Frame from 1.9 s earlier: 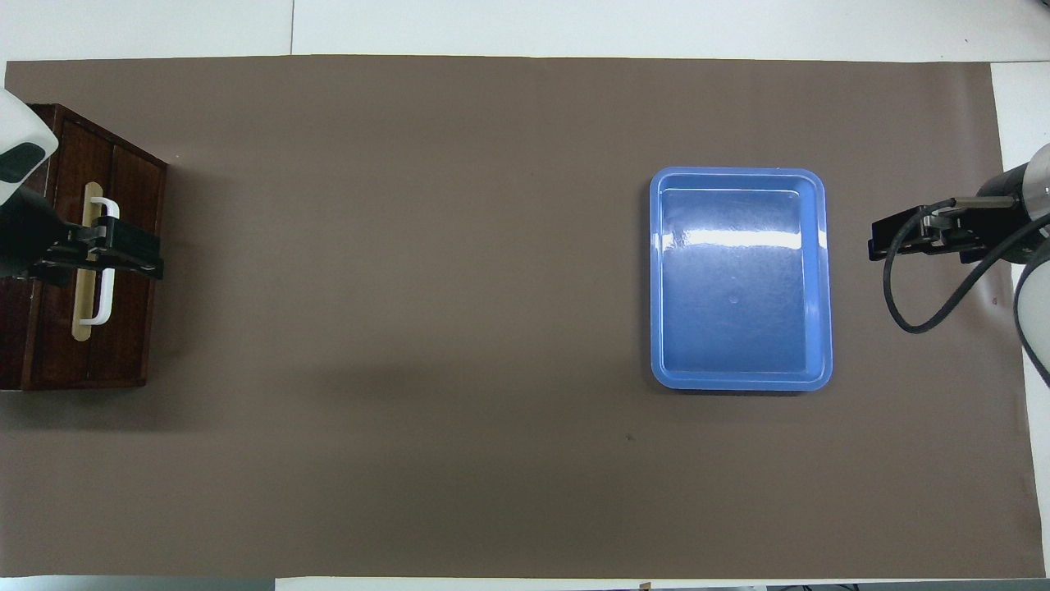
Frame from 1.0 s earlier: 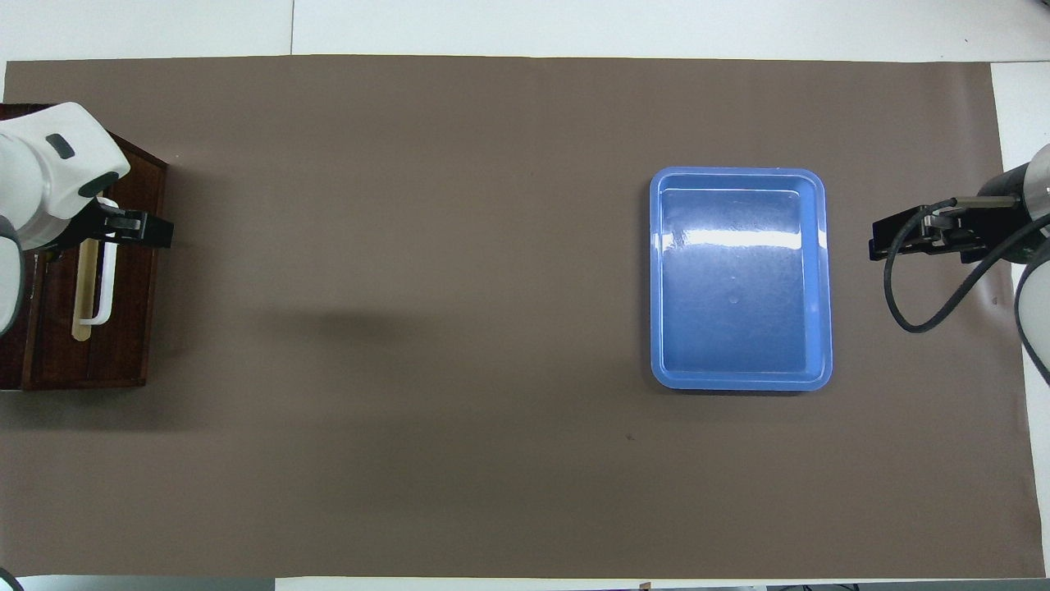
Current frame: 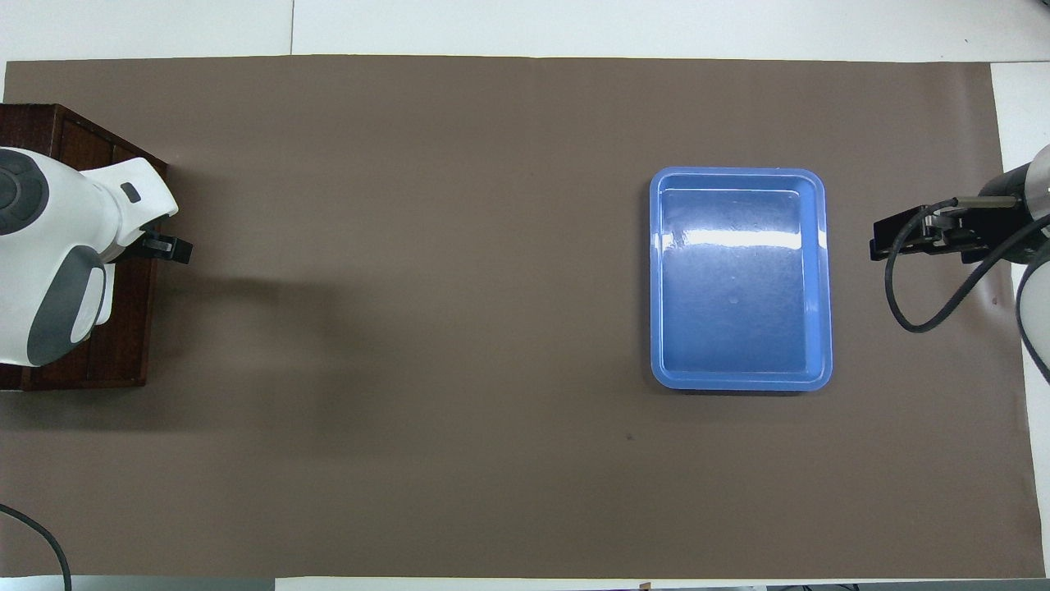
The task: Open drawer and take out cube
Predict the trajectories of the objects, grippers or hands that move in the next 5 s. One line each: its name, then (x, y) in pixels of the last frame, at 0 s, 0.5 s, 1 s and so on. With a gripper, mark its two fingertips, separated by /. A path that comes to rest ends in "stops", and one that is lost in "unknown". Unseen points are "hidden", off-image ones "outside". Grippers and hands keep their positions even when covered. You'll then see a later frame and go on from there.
wooden drawer with white handle: (23, 254) (92, 254) (126, 254) stops
yellow cube: hidden hidden hidden hidden (141, 269) (141, 269) (141, 267) (147, 250) (309, 258) (425, 272) (472, 293)
robot's left gripper: (172, 246)/(99, 229) (232, 243)/(161, 230) (290, 250)/(221, 237) (261, 205)/(182, 217) (128, 190)/(65, 240) (114, 215)/(102, 283) (130, 237)/(128, 302) (121, 219)/(123, 260) (262, 208)/(270, 251) (416, 256)/(428, 296) (462, 273)/(473, 314)
robot's right gripper: (963, 252)/(878, 249) (963, 252)/(878, 249) (963, 252)/(878, 249) (969, 252)/(884, 248) (971, 252)/(886, 248) (971, 252)/(886, 248) (974, 253)/(889, 248) (962, 268)/(881, 256) (804, 325)/(745, 274) (619, 355)/(590, 293) (541, 371)/(527, 308)

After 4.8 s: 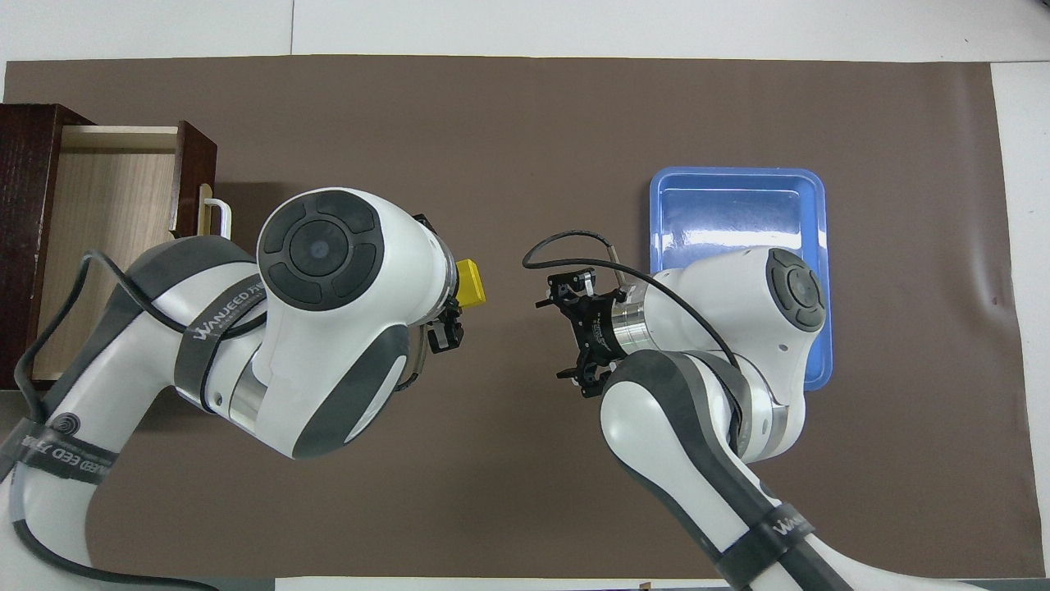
wooden drawer with white handle: (126, 254) (126, 254) (126, 254) (126, 254) (126, 254) (126, 254) (126, 254) (116, 254) (60, 254) (29, 254) (23, 254)
yellow cube: (463, 284) (487, 306) (494, 309) (499, 310) (500, 312) (528, 282) (570, 251) (691, 222) (722, 235) (741, 263) (748, 289)
robot's left gripper: (443, 263)/(454, 304) (472, 285)/(482, 325) (482, 293)/(491, 333) (480, 290)/(490, 330) (481, 293)/(489, 333) (445, 260)/(463, 328) (286, 216)/(294, 284) (194, 212)/(190, 279) (121, 212)/(113, 280) (81, 219)/(72, 286) (83, 220)/(71, 287)
robot's right gripper: (561, 368)/(542, 305) (528, 354)/(519, 289) (510, 352)/(499, 286) (505, 355)/(494, 291) (499, 334)/(493, 294) (495, 323)/(491, 282) (575, 267)/(576, 226) (687, 245)/(691, 209) (714, 254)/(715, 219) (739, 286)/(736, 252) (740, 307)/(737, 274)

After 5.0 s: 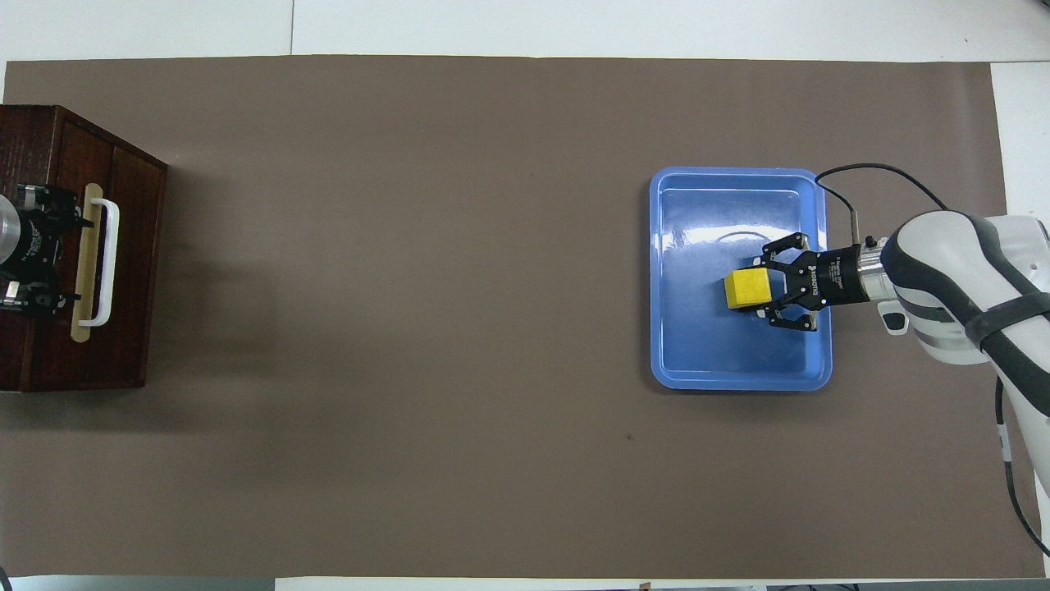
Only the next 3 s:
robot's left gripper: (83, 220)/(71, 287) (140, 234)/(77, 296) (170, 275)/(83, 302) (174, 263)/(86, 277) (170, 257)/(81, 270) stops
robot's right gripper: (740, 307)/(737, 274) (741, 316)/(737, 282) (750, 322)/(747, 266) (799, 299)/(786, 229) (916, 305)/(857, 248) (1002, 254)/(917, 263) (993, 274)/(910, 289)

